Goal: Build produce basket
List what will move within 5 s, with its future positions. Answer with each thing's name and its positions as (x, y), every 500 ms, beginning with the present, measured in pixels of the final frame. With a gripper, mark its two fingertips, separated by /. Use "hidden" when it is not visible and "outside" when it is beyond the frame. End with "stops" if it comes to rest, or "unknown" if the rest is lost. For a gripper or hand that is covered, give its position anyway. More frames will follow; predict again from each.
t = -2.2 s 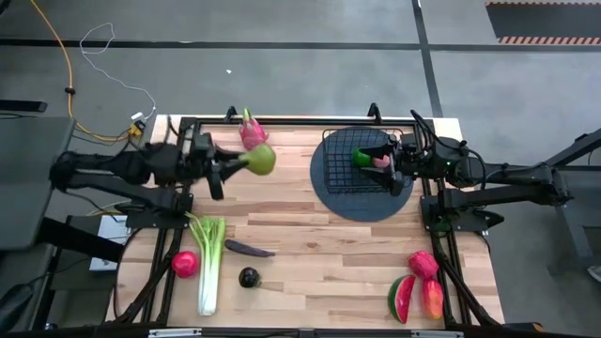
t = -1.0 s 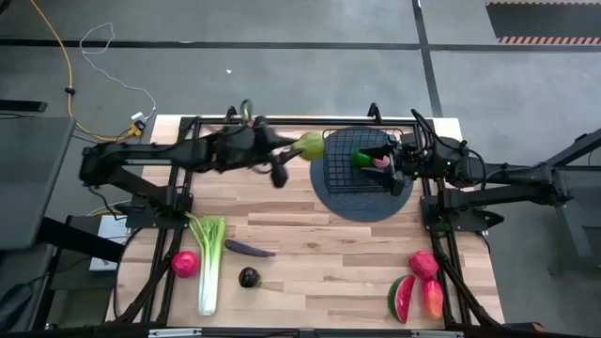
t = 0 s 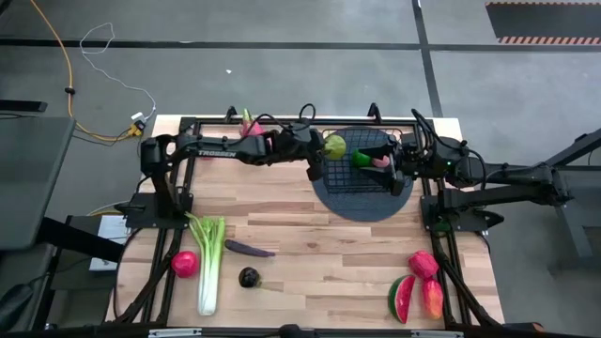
green pear: (333, 147) (338, 150) (342, 157) (354, 155) (356, 158) stops
green lime: (362, 158) (362, 158) (362, 158) (366, 174) (370, 175) stops
robot's left gripper: (327, 144)/(329, 151) (332, 147)/(334, 154) (330, 143)/(334, 154) (321, 116)/(328, 131) (269, 142)/(271, 157) (231, 149)/(231, 165) (230, 147)/(232, 165) stops
robot's right gripper: (361, 169)/(359, 151) (361, 166)/(360, 149) (361, 166)/(360, 149) (361, 164)/(360, 148) (361, 165)/(360, 147) (361, 167)/(360, 148) (361, 166)/(360, 148) (362, 165)/(360, 147) (363, 197)/(366, 182) (408, 254)/(425, 242) (416, 267)/(435, 255)

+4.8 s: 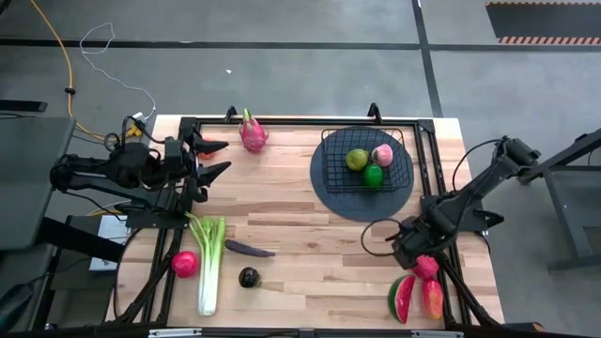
red bell pepper: (423, 265) (424, 265) (426, 265) (383, 236) (340, 206) (324, 180) (342, 166) (348, 158) (346, 150) (344, 153) (341, 159)
robot's right gripper: (413, 266)/(432, 254) (416, 270)/(435, 258) (416, 269)/(433, 258) (410, 273)/(417, 260) (333, 232)/(335, 216) (322, 184)/(324, 167) (347, 170)/(347, 153) (348, 169)/(349, 153) (345, 150)/(358, 143) (340, 164)/(350, 154) (339, 168)/(347, 155)

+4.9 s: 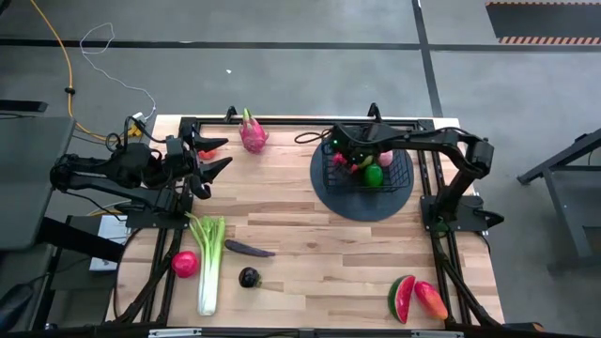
robot's left gripper: (229, 141)/(233, 158) (229, 141)/(233, 158) (229, 141)/(233, 158) (229, 141)/(233, 158) (229, 142)/(233, 159) (229, 142)/(233, 159) (229, 142)/(233, 158) (236, 146)/(238, 160) (240, 199)/(246, 209) (208, 253)/(221, 261) (192, 271)/(208, 278)
robot's right gripper: (340, 168)/(348, 155) (338, 168)/(345, 154) (340, 170)/(347, 150) (352, 164)/(363, 147) (356, 175)/(358, 153) (354, 181)/(355, 156) stops

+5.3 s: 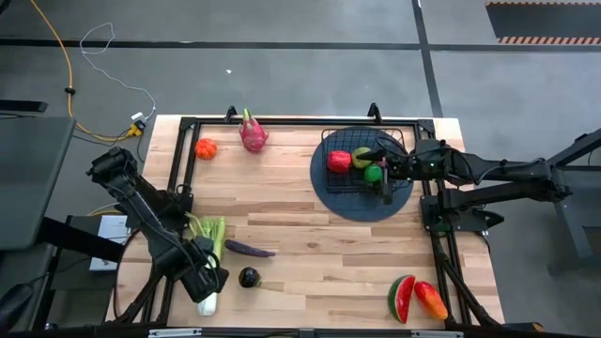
celery bunch: (208, 262) (208, 262) (208, 262) (210, 262) (213, 262) (215, 262) (216, 259) (218, 234) (237, 174) (261, 111) (299, 120)
robot's left gripper: (188, 271)/(212, 281) (193, 286)/(217, 293) (195, 288)/(220, 295) (197, 285)/(222, 291) (202, 283)/(227, 288) (205, 284)/(226, 289) (208, 282)/(219, 286) (202, 262)/(212, 266) (235, 198)/(243, 203) (277, 136)/(282, 145) (306, 152)/(308, 163)
robot's right gripper: (354, 182)/(356, 159) (354, 183)/(356, 159) (355, 183)/(356, 159) (355, 183)/(356, 159) (355, 183)/(356, 159) (354, 182)/(357, 158) (355, 182)/(357, 159) (355, 182)/(357, 159) (354, 182)/(357, 159) (358, 165)/(358, 140) (337, 167)/(337, 148)

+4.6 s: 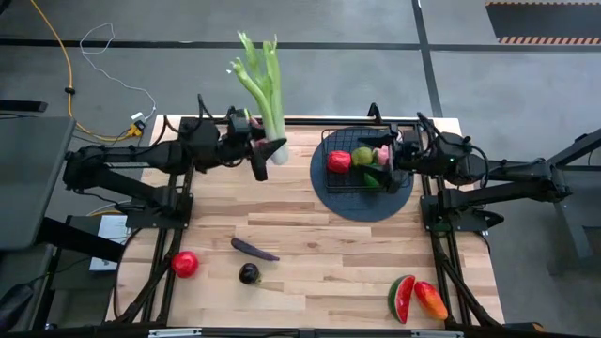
celery bunch: (266, 100) (307, 125) (315, 133) (323, 141) (329, 139) (336, 138) (342, 136) (378, 132) (388, 130) (377, 134) (359, 139)
robot's left gripper: (282, 130)/(287, 140) (310, 156)/(311, 167) (324, 163)/(325, 173) (330, 171)/(330, 181) (329, 171)/(330, 181) (329, 167)/(330, 178) (315, 158)/(316, 175) (259, 129)/(262, 147) (246, 136)/(247, 152) stops
robot's right gripper: (359, 163)/(358, 139) (332, 166)/(333, 147) (323, 166)/(324, 148) (318, 163)/(322, 148) (308, 164)/(312, 147) (310, 158)/(311, 153) (329, 151)/(330, 147) (370, 147)/(372, 144) (371, 135)/(373, 133) (365, 136)/(367, 136) (346, 144)/(348, 143)

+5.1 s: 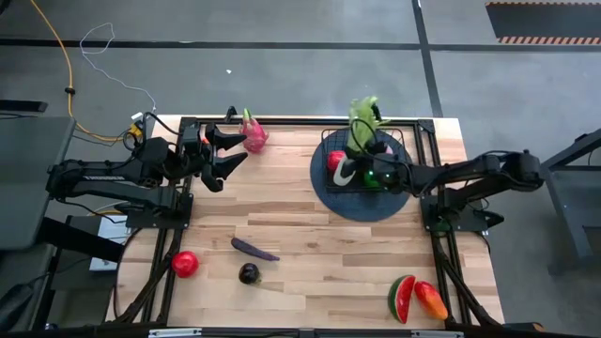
celery bunch: (356, 140) (350, 142) (343, 148) (334, 156) (329, 157) stops
robot's left gripper: (247, 136)/(248, 153) (246, 136)/(248, 152) (246, 135)/(247, 152) (246, 135)/(247, 152) (246, 135)/(248, 152) (246, 135)/(248, 152) (247, 137)/(249, 153) (247, 137)/(249, 153) (248, 137)/(250, 154) (255, 142)/(257, 158) (225, 207)/(232, 223)
robot's right gripper: (343, 146)/(345, 145) (337, 148)/(339, 147) (330, 156)/(332, 155) (325, 165)/(330, 159) (328, 166)/(333, 155) (364, 167)/(368, 157) (372, 158)/(375, 151) stops

